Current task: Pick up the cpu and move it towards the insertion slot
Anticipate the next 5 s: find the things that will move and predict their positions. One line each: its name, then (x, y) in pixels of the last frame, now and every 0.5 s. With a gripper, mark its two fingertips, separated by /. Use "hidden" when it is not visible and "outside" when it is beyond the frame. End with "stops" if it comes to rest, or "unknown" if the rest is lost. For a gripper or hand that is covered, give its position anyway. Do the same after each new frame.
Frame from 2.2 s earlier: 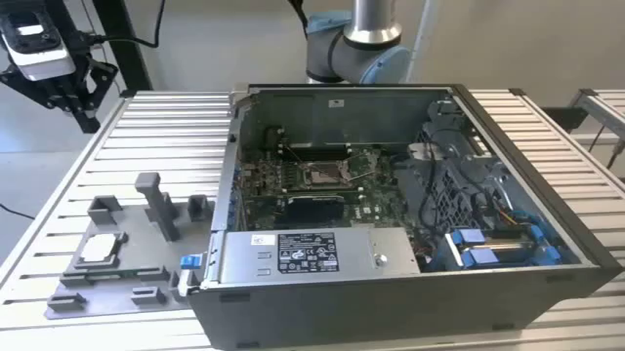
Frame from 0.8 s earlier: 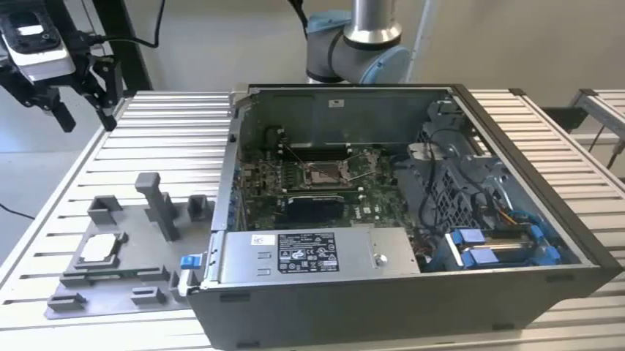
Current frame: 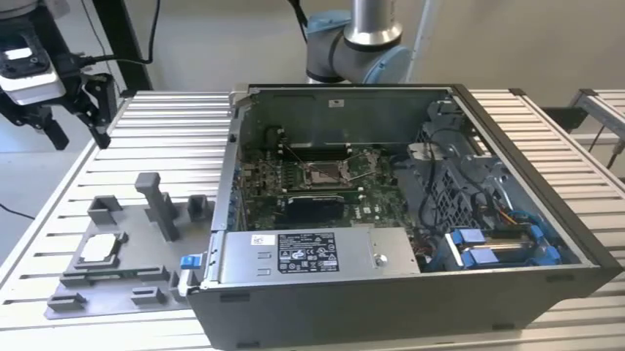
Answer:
gripper: (84, 144)/(84, 144) (75, 155)/(75, 155) (66, 161)/(66, 161) (68, 166)/(68, 166) (71, 170)/(71, 170) (72, 175)/(72, 175) (74, 179)/(74, 179) (73, 184)/(73, 184) (75, 188)/(75, 188) (78, 192)/(78, 192) (82, 196)/(82, 196)

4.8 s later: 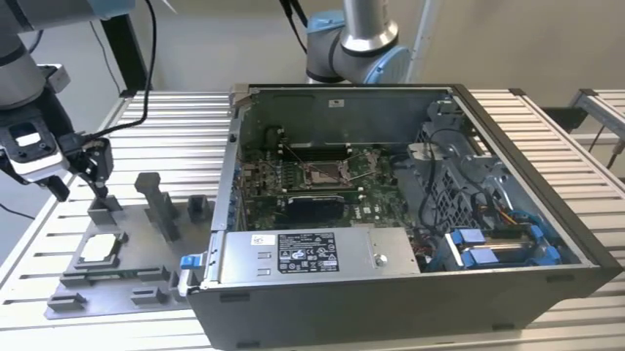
gripper: (81, 194)/(81, 194) (84, 198)/(84, 198) (86, 202)/(86, 202) (89, 207)/(89, 207) (89, 215)/(89, 215) (90, 219)/(90, 219) (117, 215)/(56, 218) (118, 222)/(57, 225) (118, 230)/(58, 232) (120, 234)/(61, 235) (120, 236)/(62, 237)

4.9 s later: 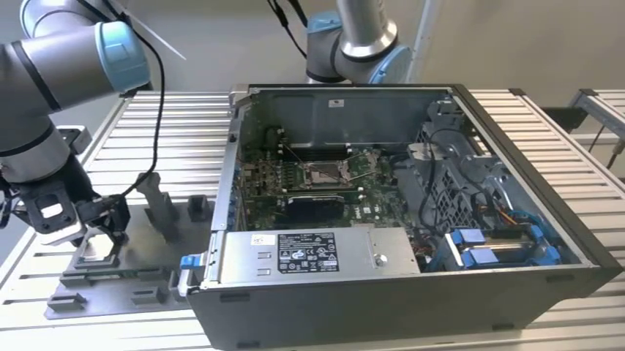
square silver CPU: (99, 248) (99, 248) (99, 248) (99, 248) (99, 248) (99, 248) (98, 248) (98, 248) (97, 248) (95, 246) (89, 238)
gripper: (120, 236)/(62, 237) (121, 237)/(63, 238) (121, 238)/(63, 240) (121, 239)/(63, 241) (121, 240)/(63, 242) (121, 242)/(62, 244) (121, 242)/(62, 245) (108, 245)/(78, 246) (95, 248)/(95, 248) (94, 247)/(94, 247) (89, 239)/(89, 239)

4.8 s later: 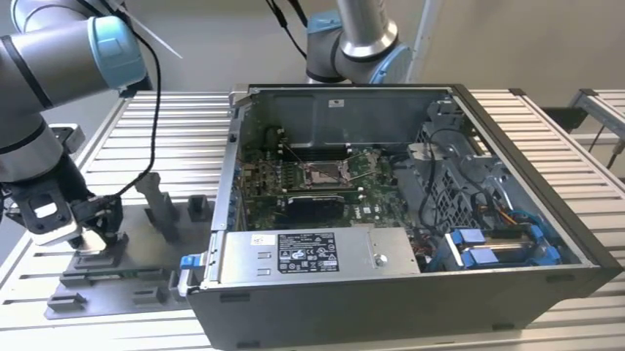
square silver CPU: (92, 242) (84, 233) (77, 225) (69, 216) (62, 207) (54, 198) (45, 187) (36, 176) (20, 158) (10, 144) (4, 130)
gripper: (91, 242)/(91, 242) (85, 234)/(85, 234) (79, 225)/(79, 225) (72, 215)/(72, 215) (65, 205)/(65, 205) (58, 194)/(58, 194) (50, 183)/(50, 183) (41, 170)/(41, 170) (32, 156)/(32, 156) (21, 142)/(21, 142) (10, 126)/(10, 126)

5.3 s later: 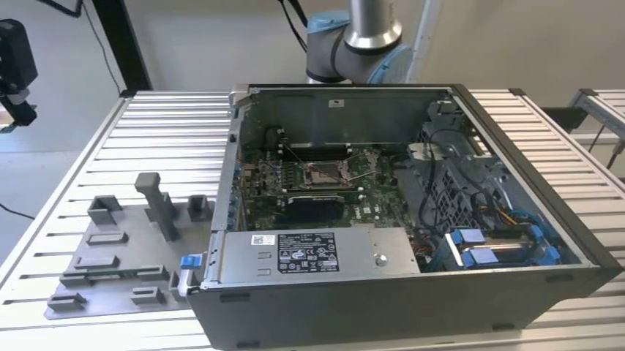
square silver CPU: (0, 121) (4, 119) (26, 119) (50, 119) (72, 118) (90, 118) (107, 117) (122, 117) (136, 117) (149, 116) (166, 115)
gripper: (6, 119)/(6, 119) (16, 120)/(16, 120) (40, 120)/(40, 120) (63, 120)/(63, 120) (85, 120)/(85, 120) (104, 121)/(104, 121) (120, 121)/(120, 121) (136, 121)/(136, 121) (148, 121)/(148, 121) (162, 121)/(162, 121) (177, 121)/(177, 121)

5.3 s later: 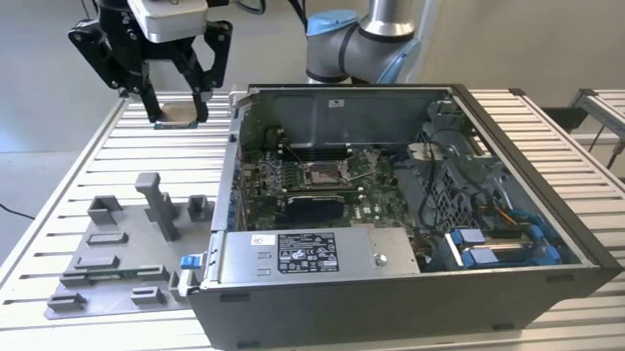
square silver CPU: (176, 115) (186, 115) (197, 114) (208, 114) (223, 114) (239, 114) (255, 113) (270, 113) (283, 113) (294, 114) (301, 114)
gripper: (187, 121)/(187, 121) (198, 122)/(198, 122) (206, 122)/(206, 122) (217, 122)/(217, 122) (234, 122)/(234, 122) (250, 122)/(250, 122) (264, 122)/(264, 122) (277, 122)/(277, 122) (289, 122)/(289, 122) (300, 123)/(300, 123) (309, 123)/(309, 123)

